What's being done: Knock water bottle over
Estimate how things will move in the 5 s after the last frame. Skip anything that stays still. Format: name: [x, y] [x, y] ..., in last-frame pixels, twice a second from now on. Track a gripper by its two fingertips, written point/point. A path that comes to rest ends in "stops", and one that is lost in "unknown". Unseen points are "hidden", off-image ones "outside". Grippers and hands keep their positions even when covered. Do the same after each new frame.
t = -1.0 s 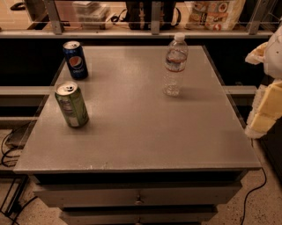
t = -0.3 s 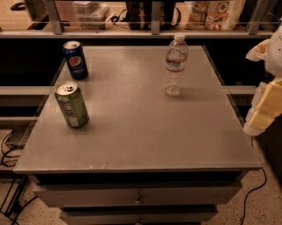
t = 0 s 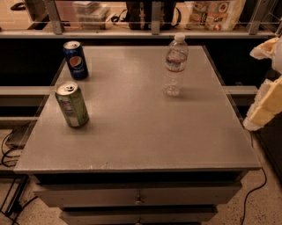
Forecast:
clear plastic water bottle: [175, 66] [175, 66] [175, 66] [175, 66] [175, 66] [173, 67] [171, 67] [168, 67] [163, 65] [166, 68] [168, 74]
white gripper with yellow fingers: [248, 126]/[252, 54] [224, 115]/[236, 54] [205, 105]/[222, 52] [201, 104]/[219, 54] [186, 103]/[207, 57] [176, 92]/[196, 56] [166, 81]/[186, 54] [158, 72]/[175, 53] [154, 69]/[165, 52] [157, 75]/[165, 55] [160, 82]/[166, 62]

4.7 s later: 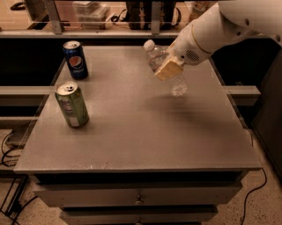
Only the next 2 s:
clear plastic water bottle: [167, 69] [169, 77] [172, 85] [170, 88] [165, 93]
white gripper with yellow fingers: [158, 76]/[165, 56] [161, 85]/[167, 65] [165, 94]/[169, 74] [166, 99]/[169, 75] [167, 109]/[170, 73]

